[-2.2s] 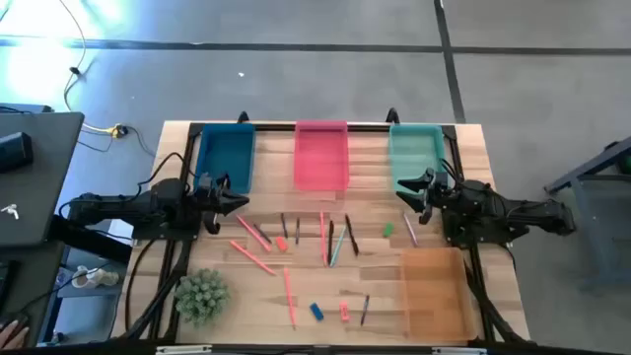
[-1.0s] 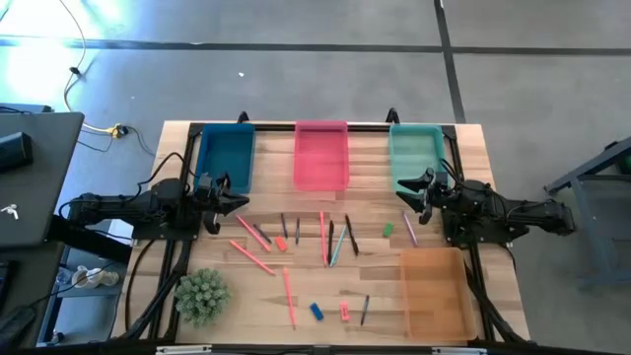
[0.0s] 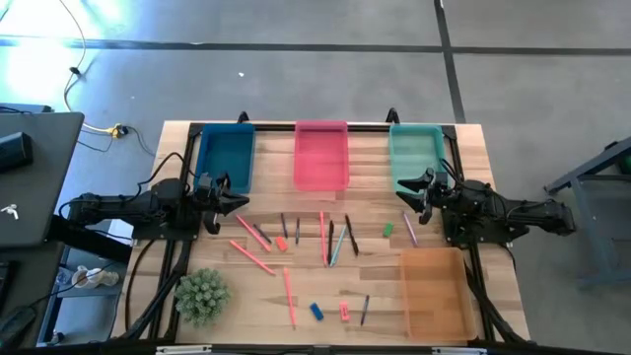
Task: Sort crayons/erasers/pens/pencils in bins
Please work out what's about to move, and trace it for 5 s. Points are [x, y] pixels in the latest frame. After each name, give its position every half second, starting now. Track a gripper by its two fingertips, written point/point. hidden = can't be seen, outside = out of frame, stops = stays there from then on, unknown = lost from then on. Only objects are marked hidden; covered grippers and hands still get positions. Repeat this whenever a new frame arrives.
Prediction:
robot's left gripper: [250, 201]/[250, 201] [250, 201]/[250, 201] [250, 201]/[250, 201] [250, 201]/[250, 201] [250, 197]/[250, 197] [250, 189]/[250, 194] [239, 175]/[237, 181] [241, 172]/[240, 180] [253, 195]/[252, 203] [260, 212]/[259, 220] [259, 223]/[258, 231]

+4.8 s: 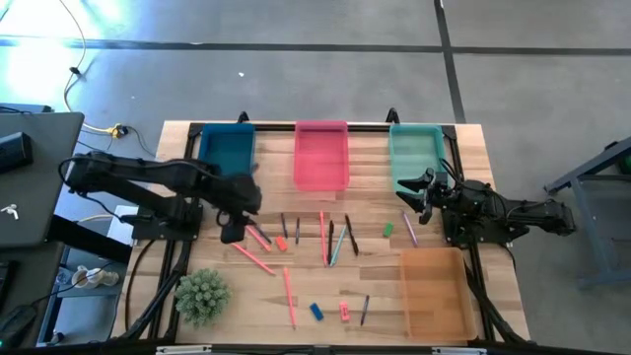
pink pen: [253, 233] [253, 233] [253, 233] hidden hidden hidden hidden hidden [240, 227] [233, 194] [227, 159]
robot's left gripper: [257, 217]/[256, 225] [263, 233]/[261, 241] [267, 240]/[264, 252] [265, 246]/[262, 256] [267, 244]/[264, 254] [266, 246]/[263, 255] [266, 249]/[265, 252] [266, 244]/[265, 245] [267, 224]/[267, 226] [260, 172]/[261, 173] [245, 140]/[246, 141]

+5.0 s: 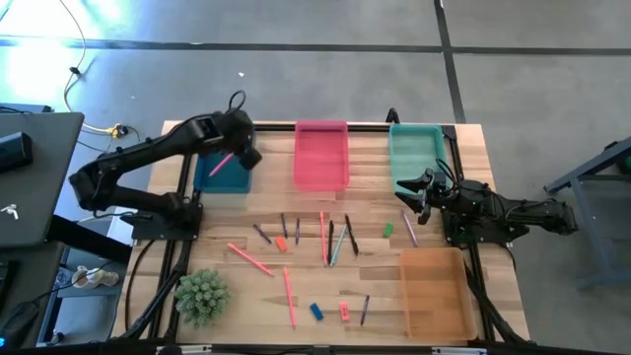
pink pen: [227, 159] [230, 161] [231, 164] [232, 167] stops
robot's left gripper: [245, 140]/[246, 141] [245, 143]/[246, 143] [239, 143]/[240, 144] [238, 143]/[242, 146] [244, 129]/[251, 132] [264, 136]/[269, 140] [283, 167]/[288, 171] [282, 189]/[287, 194] stops
robot's right gripper: [394, 193]/[396, 183] [394, 192]/[395, 184] [396, 184]/[397, 180] [400, 175]/[401, 171] [402, 176]/[405, 170] [404, 189]/[409, 178] [395, 210]/[397, 199] [382, 216]/[383, 204] [392, 221]/[387, 209] [394, 232]/[386, 222] [393, 234]/[384, 225]

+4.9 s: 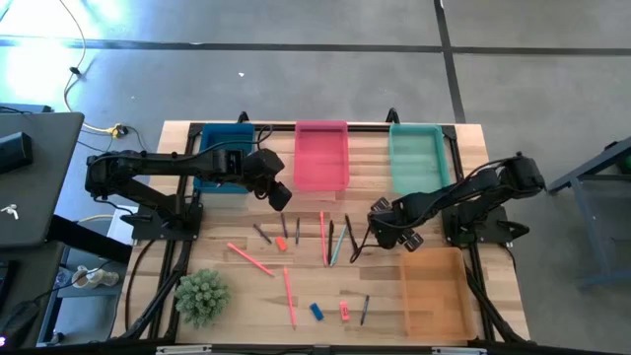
robot's left gripper: [282, 189]/[287, 194] [282, 189]/[287, 194] [282, 189]/[287, 194] [278, 182]/[283, 187] [272, 168]/[276, 172] [275, 161]/[280, 166] [277, 160]/[281, 166] [277, 160]/[281, 166] [274, 176]/[278, 182] [262, 198]/[265, 205] [255, 208]/[257, 220]
robot's right gripper: [393, 234]/[384, 224] [393, 234]/[385, 226] [393, 234]/[389, 231] [391, 233]/[388, 229] [384, 208]/[385, 204] [398, 163]/[401, 159] [413, 147]/[418, 146] [414, 156]/[418, 156] [412, 162]/[416, 161] [409, 163]/[417, 160] [408, 155]/[417, 151]

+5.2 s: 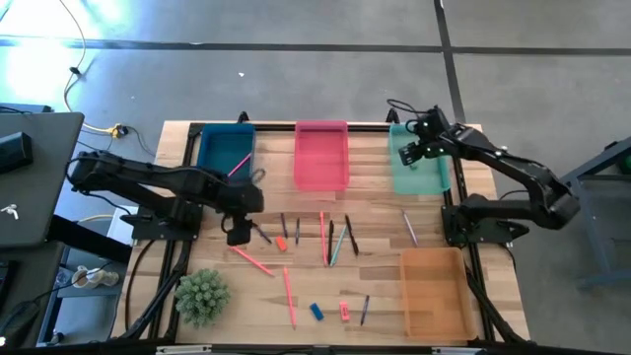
dark gray crayon: [262, 234] [262, 234] hidden hidden hidden hidden hidden [307, 171] [314, 151] stops
robot's left gripper: [257, 213]/[257, 226] [267, 226]/[264, 237] [269, 232]/[266, 241] [261, 233]/[258, 242] [261, 235]/[260, 238] [261, 237]/[260, 237] [292, 206]/[292, 206] [313, 162]/[313, 163] [317, 152]/[317, 152] [320, 147]/[320, 147] [317, 152]/[317, 152]
robot's right gripper: [408, 150]/[416, 147] [410, 144]/[418, 141] [410, 144]/[418, 141] [410, 144]/[418, 141] [410, 144]/[418, 141] [409, 146]/[416, 142] [399, 153]/[405, 148] [391, 161]/[398, 156] [389, 164]/[396, 159] stops

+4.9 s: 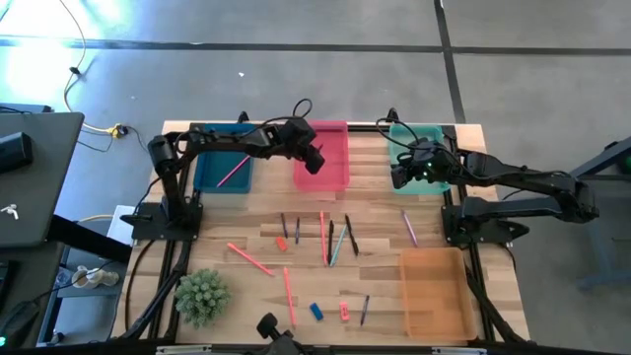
lavender pen: [409, 228] [409, 228] [409, 228] [409, 228] [409, 228] [409, 228] [409, 228] [409, 228] [409, 228] [403, 226] [394, 223]
robot's left gripper: [317, 151]/[317, 151] [314, 151]/[316, 153] [309, 138]/[313, 142] [289, 135]/[293, 140] [282, 167]/[285, 173] [284, 176]/[287, 182] [283, 173]/[286, 179] [283, 173]/[286, 179] [283, 173]/[286, 179] [276, 177]/[279, 183] [273, 175]/[276, 182]
robot's right gripper: [391, 166]/[398, 162] [390, 172]/[397, 168] [395, 190]/[402, 185] [399, 204]/[407, 199] [408, 217]/[415, 213] [406, 224]/[415, 220] [404, 226]/[411, 222] [405, 230]/[412, 227] [409, 230]/[410, 230] [401, 228]/[401, 228] [384, 220]/[384, 220]

